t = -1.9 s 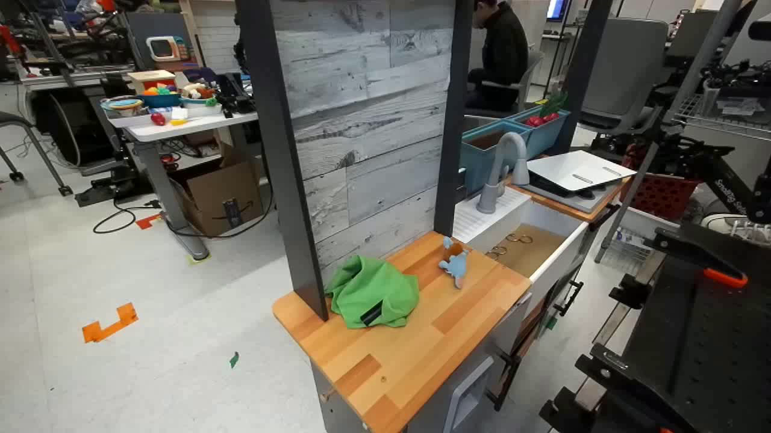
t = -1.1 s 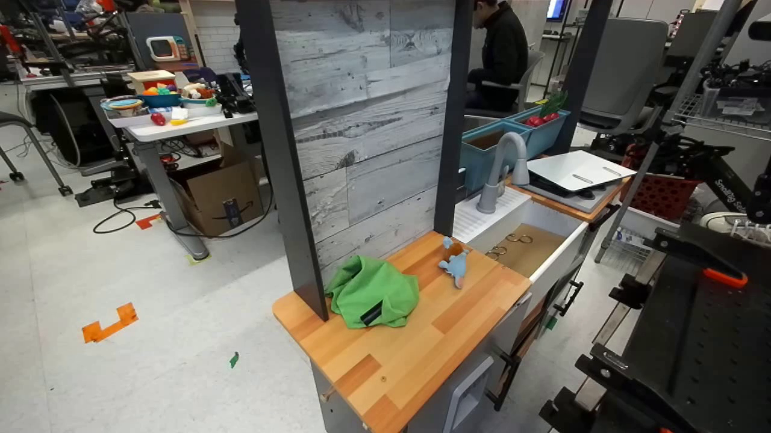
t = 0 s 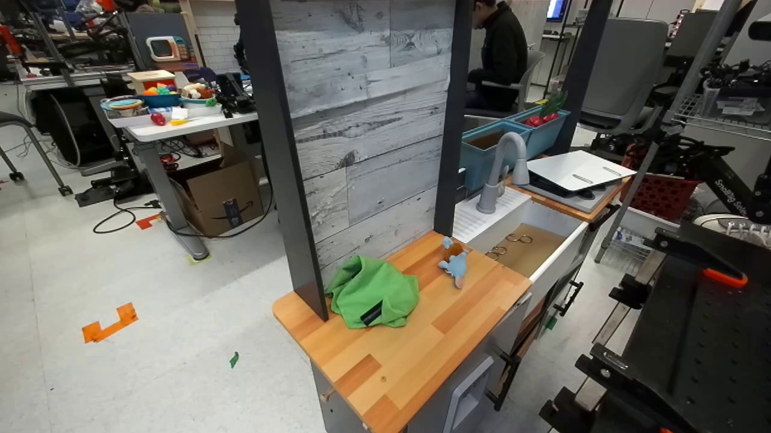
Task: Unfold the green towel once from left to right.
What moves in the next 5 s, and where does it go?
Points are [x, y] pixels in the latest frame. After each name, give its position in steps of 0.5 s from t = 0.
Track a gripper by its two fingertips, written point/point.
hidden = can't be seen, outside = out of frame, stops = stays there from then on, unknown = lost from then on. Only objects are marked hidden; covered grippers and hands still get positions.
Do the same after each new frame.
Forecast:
gripper: outside outside outside outside outside outside [676, 54]/[639, 59] [580, 154]/[533, 172] [518, 204]/[468, 225] [461, 234]/[413, 254] [445, 257]/[399, 277]

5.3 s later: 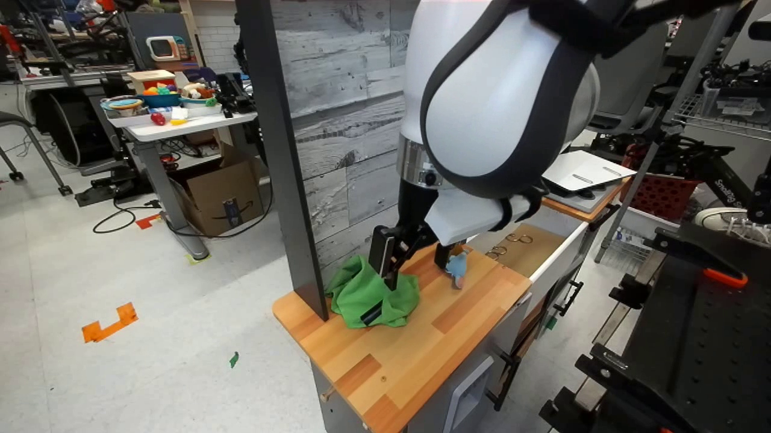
green towel: [373, 292] [373, 292] [373, 292] [373, 292] [372, 292] [371, 292] [371, 292] [373, 293] [375, 303] [381, 317] [390, 318]
gripper: [438, 266]/[393, 286] [433, 281]/[389, 301] [432, 278]/[389, 299] [420, 284]/[378, 307] [402, 292]/[379, 306] [390, 298]/[389, 299] [393, 300]/[392, 301] [392, 289]/[391, 289] [397, 276]/[396, 276] [389, 259]/[389, 259] [439, 251]/[438, 252]

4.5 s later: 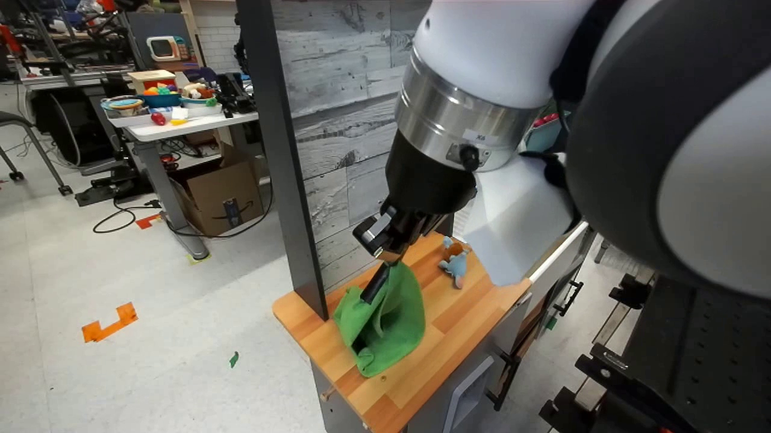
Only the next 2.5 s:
green towel: [382, 318] [390, 318] [398, 319] [405, 320] [396, 323] [390, 325]
gripper: [390, 257]/[389, 257] [443, 253]/[443, 253] [487, 268]/[486, 268] [497, 281]/[496, 281] [502, 286]/[478, 287] [505, 261]/[460, 262]

